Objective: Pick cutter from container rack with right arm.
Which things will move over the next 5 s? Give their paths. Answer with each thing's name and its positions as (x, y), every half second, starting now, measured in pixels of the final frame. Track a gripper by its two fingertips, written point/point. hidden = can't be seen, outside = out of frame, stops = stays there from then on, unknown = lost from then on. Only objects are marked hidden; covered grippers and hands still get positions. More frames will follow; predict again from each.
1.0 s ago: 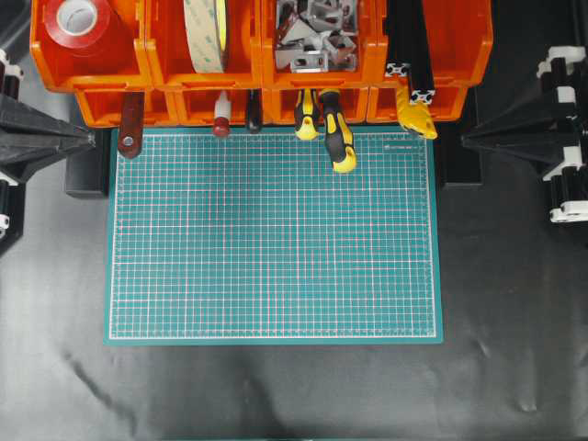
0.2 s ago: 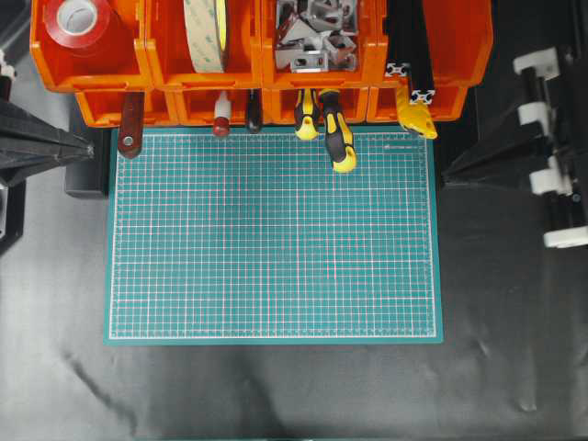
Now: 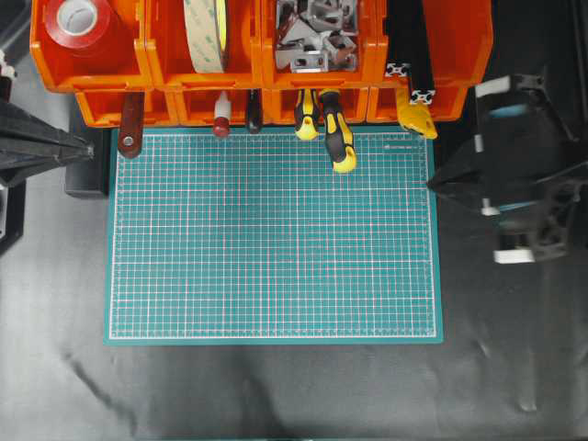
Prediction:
yellow utility cutter: (410, 107) (410, 107) (410, 107) (409, 108) (408, 108) (407, 115) (416, 131) (364, 193) (289, 264) (260, 228) (247, 223)
robot's left gripper: (92, 148)/(91, 155) (94, 148)/(93, 155) (96, 151)/(95, 158) (96, 152)/(95, 159) (97, 155)/(96, 162) (98, 157)/(97, 164) (99, 158)/(98, 164) (97, 158)/(96, 165) (86, 163)/(85, 170) stops
robot's right gripper: (423, 198)/(422, 187) (435, 190)/(436, 179) (416, 221)/(420, 148) (404, 184)/(409, 122) (403, 168)/(413, 122) (404, 168)/(410, 141) (405, 190)/(411, 163) (387, 272)/(391, 237) (295, 325)/(289, 295) (269, 279)/(260, 254) (258, 269)/(247, 245)

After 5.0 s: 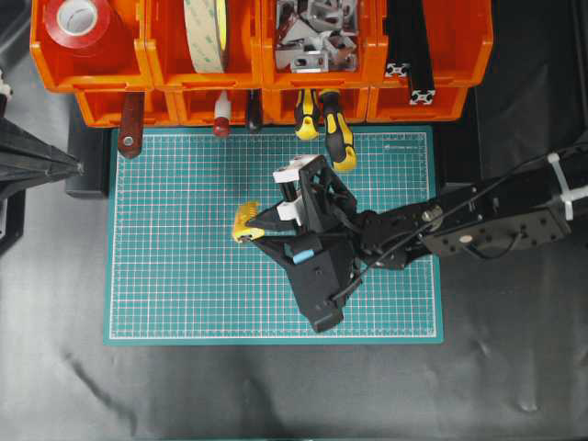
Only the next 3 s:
yellow utility cutter: (246, 222) (257, 233) (270, 244) (285, 262) (280, 265) stops
robot's left gripper: (83, 165)/(82, 171) (83, 164)/(82, 171) (83, 163)/(82, 170) (84, 153)/(83, 160) (83, 159)/(82, 166) (68, 158)/(67, 165) (67, 158)/(66, 165)
robot's right gripper: (258, 269)/(248, 245) (270, 279)/(259, 256) (293, 293)/(280, 268) (315, 306)/(290, 251) (328, 296)/(310, 234) (420, 268)/(407, 191) (500, 231)/(486, 156)

